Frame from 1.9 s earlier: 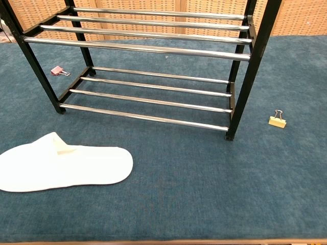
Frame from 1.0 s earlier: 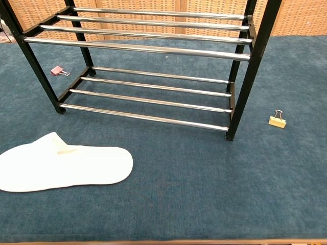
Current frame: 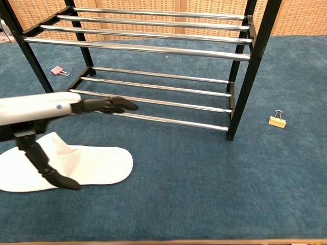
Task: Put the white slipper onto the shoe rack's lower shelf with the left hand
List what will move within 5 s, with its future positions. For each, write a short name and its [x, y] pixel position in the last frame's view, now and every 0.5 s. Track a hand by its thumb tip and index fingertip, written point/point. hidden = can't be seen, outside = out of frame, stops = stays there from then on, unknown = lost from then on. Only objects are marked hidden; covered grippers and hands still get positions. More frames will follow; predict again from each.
white slipper: [61, 165] [61, 165] [61, 165] [60, 166] [54, 167] [41, 171] [28, 171] [17, 161] [15, 151] stops
left robot hand: [80, 188]/[138, 108] [114, 203]/[160, 133] [109, 209]/[156, 141] [98, 228]/[154, 155] [71, 242]/[141, 166] [23, 244]/[116, 185] [0, 244]/[81, 205] [0, 244]/[37, 207] [0, 244]/[4, 183] outside outside

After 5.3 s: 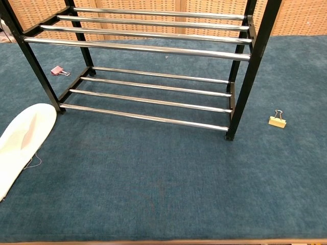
white slipper: [15, 151] [15, 151] [15, 151] [15, 151] [13, 149] [11, 146] [19, 145] [44, 134] [67, 128] [86, 121] [102, 112]
left robot hand: outside [7, 142]/[9, 79] [14, 142]/[15, 87] [17, 135]/[20, 97] [16, 133]/[17, 114] [14, 130]/[9, 125] [12, 137]/[14, 126] [44, 119]/[49, 109] [73, 109]/[76, 100] [93, 101]/[93, 94] [113, 92]/[111, 86]

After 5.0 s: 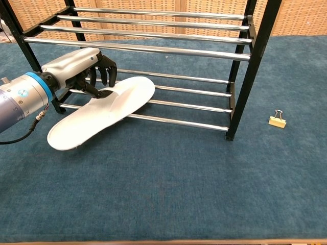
white slipper: [102, 112] [102, 104] [103, 99] [105, 95] [109, 91] [108, 91] [105, 94] [106, 96] stops
left robot hand: [113, 92]/[111, 86] [113, 84]/[110, 79] [114, 79]/[111, 75] [115, 75]/[111, 72] [119, 72]/[116, 70] [119, 76]/[116, 73] [116, 78]/[114, 75] [114, 83]/[121, 54] [111, 90]/[123, 45] [110, 97]/[124, 48] [110, 104]/[133, 57]

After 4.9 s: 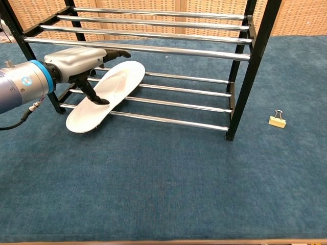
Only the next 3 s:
left robot hand: [109, 103]/[131, 56] [115, 111]/[142, 61] [101, 133]/[141, 79] [43, 138]/[82, 75] [0, 120]/[13, 59] outside outside

